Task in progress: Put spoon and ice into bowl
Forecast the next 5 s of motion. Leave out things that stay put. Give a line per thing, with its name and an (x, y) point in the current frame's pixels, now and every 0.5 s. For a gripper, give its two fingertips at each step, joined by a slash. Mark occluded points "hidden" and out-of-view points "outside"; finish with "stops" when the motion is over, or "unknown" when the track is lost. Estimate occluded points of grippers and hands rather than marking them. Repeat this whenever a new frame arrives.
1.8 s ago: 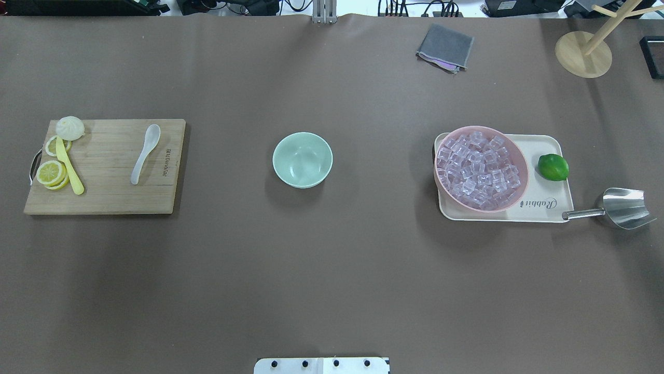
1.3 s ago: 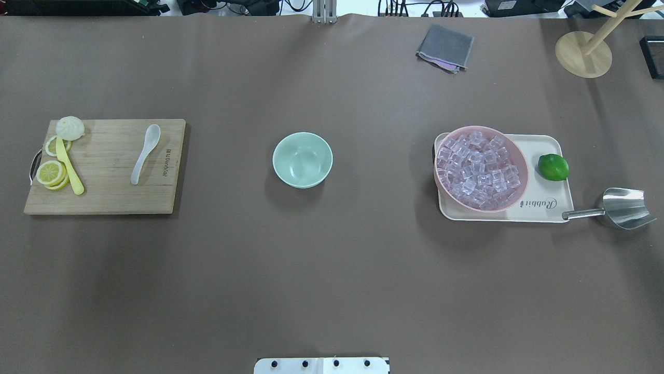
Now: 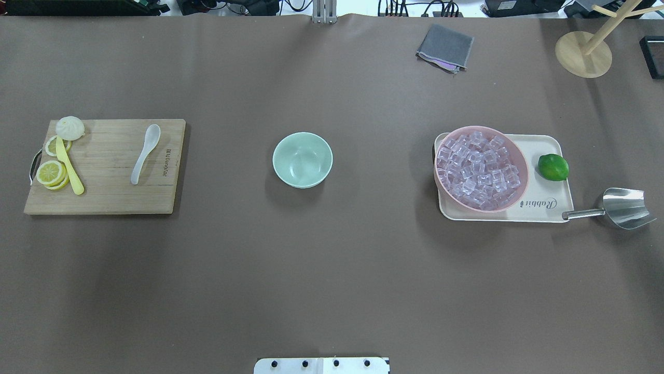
robot's left gripper: outside outside outside outside outside (22, 86)/(58, 95) (95, 121)/(130, 130) (112, 143)/(147, 153) (119, 148)/(150, 157) (124, 149)/(149, 157) (133, 154)/(153, 160)
robot's right gripper: outside outside outside outside outside (663, 107)/outside (650, 111)/outside (647, 110)/outside (643, 110)/outside stops

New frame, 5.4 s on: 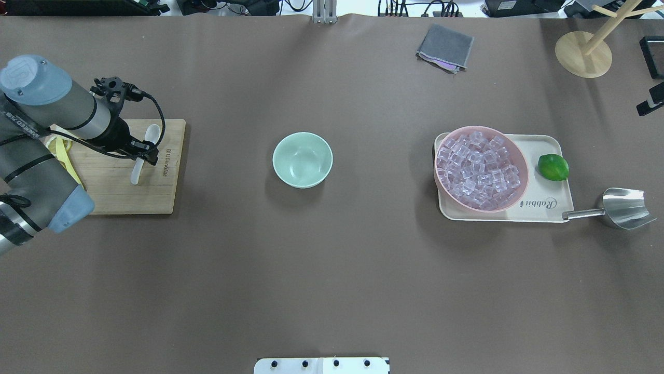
white ceramic spoon: (146, 152) (146, 152) (146, 151) (159, 125) (172, 100) (194, 98) (211, 103) (216, 107) stops
robot's left gripper: (137, 157)/(155, 161) (136, 159)/(151, 163) (140, 161)/(146, 162) (141, 144)/(147, 145) (165, 111)/(173, 113) (190, 109)/(198, 110) (204, 114)/(212, 115) (209, 118)/(216, 119) stops
robot's right gripper: (641, 112)/outside (640, 111)/outside (640, 110)/outside (631, 96)/outside (581, 98)/(621, 99) (507, 135)/(550, 139) (472, 155)/(512, 163) (463, 165)/(501, 172) (455, 175)/(489, 180) (455, 178)/(481, 182) (455, 180)/(476, 183)

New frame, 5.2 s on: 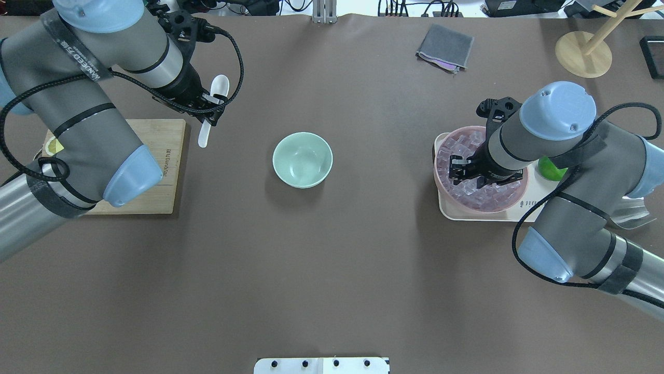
white ceramic spoon: (214, 108) (214, 108) (214, 108) (217, 110) (232, 119) (264, 146) (288, 168) (294, 162) (295, 149) (299, 173) (300, 173)
clear ice cube: (465, 186) (465, 186) (465, 186) (462, 182) (455, 163) (441, 148) (432, 143) (427, 145) (422, 148) (421, 147) (412, 142)
robot's left gripper: (207, 119)/(214, 121) (207, 119)/(215, 121) (208, 119)/(215, 121) (208, 119)/(215, 121) (216, 124)/(223, 125) (255, 153)/(262, 155) (285, 183)/(292, 185) (286, 169)/(293, 171) (290, 158)/(297, 160) (287, 150)/(307, 156) (246, 125)/(284, 130)
robot's right gripper: (456, 181)/(477, 184) (457, 181)/(479, 185) (460, 182)/(476, 185) (461, 181)/(472, 182) (460, 162)/(471, 164) (436, 144)/(448, 146) (427, 139)/(438, 141) (422, 141)/(434, 144) (418, 144)/(430, 147) (417, 144)/(429, 146) (401, 135)/(412, 137)

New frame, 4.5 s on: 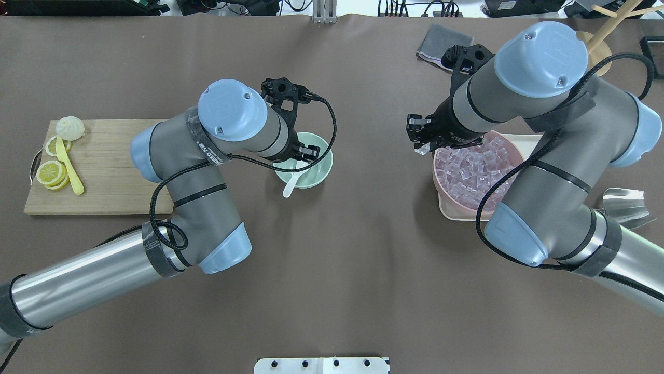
clear ice cube: (422, 148) (413, 143) (371, 130) (328, 140) (303, 162) (307, 165) (312, 163) stops
robot's left gripper: (288, 152)/(306, 157) (253, 127)/(290, 133) (171, 103)/(209, 106) (127, 94)/(166, 97) (116, 94)/(155, 96) (114, 94)/(153, 95) (94, 84)/(134, 84) outside/(28, 82) outside outside outside
robot's right gripper: (417, 144)/(429, 146) (403, 136)/(415, 138) (364, 119)/(376, 121) (323, 140)/(334, 141) (311, 157)/(322, 158) (303, 148)/(337, 153) (386, 122)/(430, 123) (536, 118)/(583, 111) outside outside outside

